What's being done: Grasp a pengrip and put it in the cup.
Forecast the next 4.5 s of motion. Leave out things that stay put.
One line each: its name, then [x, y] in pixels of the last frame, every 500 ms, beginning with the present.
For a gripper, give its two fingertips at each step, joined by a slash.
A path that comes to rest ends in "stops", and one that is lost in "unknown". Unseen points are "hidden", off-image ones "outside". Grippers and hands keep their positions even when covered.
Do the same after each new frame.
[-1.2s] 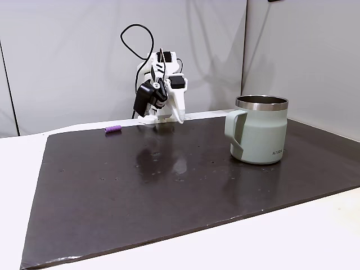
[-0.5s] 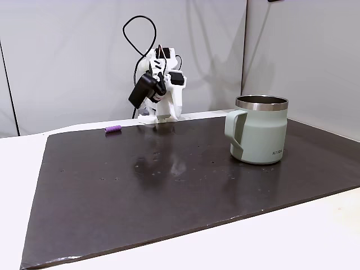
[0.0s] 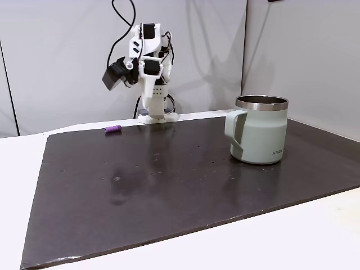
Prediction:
purple pen grip: [113, 129] [113, 129] [113, 129] [114, 129] [115, 128] [139, 116] [178, 96] [215, 83] [249, 81] [269, 80]
white robot gripper: [148, 100]/[147, 109] [136, 110]/[133, 114] [124, 119]/[120, 120] [116, 126]/[112, 124] [113, 129]/[112, 126] [136, 118]/[135, 115] [175, 98]/[173, 96] [213, 85]/[210, 84] [248, 83]/[244, 84] [269, 82]/[264, 83]

